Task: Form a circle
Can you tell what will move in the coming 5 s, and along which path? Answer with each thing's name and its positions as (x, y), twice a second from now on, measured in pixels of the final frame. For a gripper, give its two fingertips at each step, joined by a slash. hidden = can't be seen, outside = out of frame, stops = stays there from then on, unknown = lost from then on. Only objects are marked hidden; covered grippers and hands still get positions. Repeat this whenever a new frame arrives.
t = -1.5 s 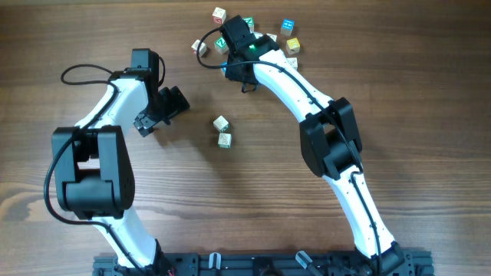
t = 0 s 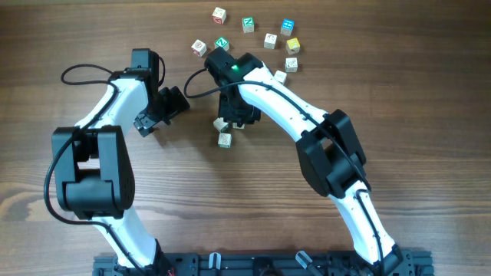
robot's right gripper: (234, 120)/(244, 121) (231, 114)/(251, 115) (275, 131)/(276, 131) (266, 101)/(267, 101) (255, 148)/(255, 148) (253, 135)/(253, 135) (250, 132)/(250, 132) (247, 128)/(248, 129) (246, 128)/(246, 128) (246, 106)/(258, 109) (236, 77)/(261, 85)

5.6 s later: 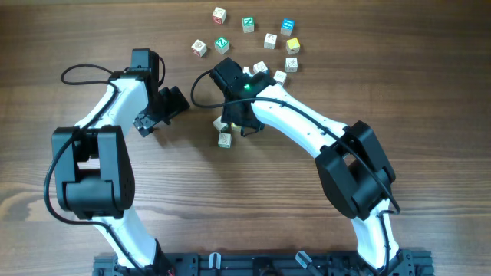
robot's right gripper: (232, 116)/(252, 119) (235, 117)/(248, 120) (237, 117)/(247, 120) (237, 116)/(246, 120) (237, 116)/(247, 120) (235, 116)/(246, 120) (235, 116)/(246, 120) (235, 117)/(246, 121) (233, 116)/(247, 122) (228, 110)/(247, 118) (239, 99)/(263, 108)

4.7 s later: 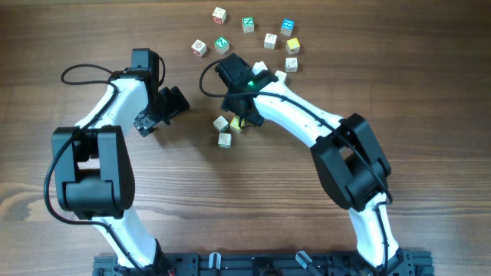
robot's right gripper: (232, 105)/(253, 114) (240, 99)/(264, 108) (252, 103)/(253, 103) (256, 102)/(256, 102) (256, 124)/(257, 124) (248, 123)/(250, 123) (246, 120)/(249, 121) (248, 138)/(251, 138) (235, 135)/(239, 136) (233, 133)/(237, 134) (238, 143)/(242, 144)

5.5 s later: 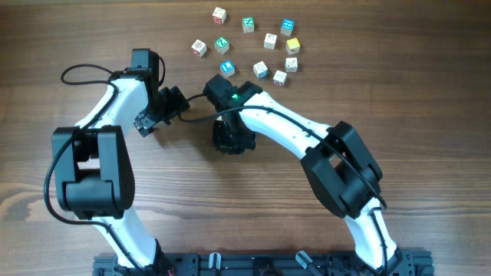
white block with red A: (280, 78) (280, 78) (280, 78) (280, 78) (280, 78) (281, 79) (287, 84) (254, 142) (244, 151) stops
robot's right gripper: (225, 152)/(228, 152) (222, 149)/(225, 150) (248, 133)/(248, 133) (272, 49)/(295, 54) (273, 73)/(293, 77) (280, 75)/(286, 76) (285, 77)/(293, 79) (251, 139)/(259, 138) (239, 145)/(247, 144) (236, 144)/(249, 142) (237, 150)/(258, 145)

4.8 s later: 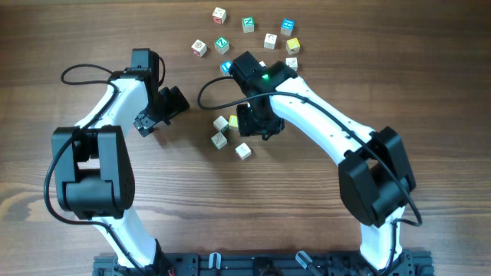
white block with red A: (243, 151) (243, 151) hidden hidden hidden hidden hidden hidden (235, 144) stops
robot's right gripper: (245, 134)/(261, 132) (236, 155)/(256, 147) (238, 149)/(248, 145) (235, 145)/(244, 141) (233, 147)/(246, 141) (234, 146)/(244, 142) (231, 147)/(241, 142) (229, 145)/(240, 141) (226, 135)/(247, 126) (248, 105)/(282, 97) (247, 104)/(282, 97)

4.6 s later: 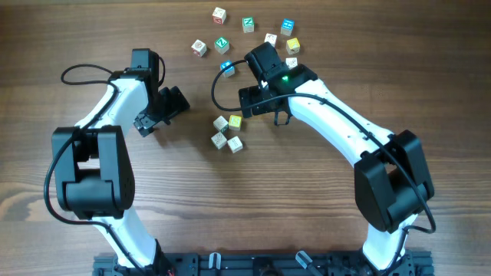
white block with blue side: hidden hidden hidden hidden (260, 70) (260, 70) hidden hidden hidden (265, 127) (262, 133)
robot's right gripper: (247, 104)/(282, 97) (247, 104)/(282, 97) (247, 104)/(281, 96) (241, 92)/(275, 85) outside (259, 33)/(280, 24) (250, 67)/(264, 60) (255, 70)/(264, 66) (268, 69)/(277, 65) (258, 127)/(267, 126) (253, 129)/(270, 128)

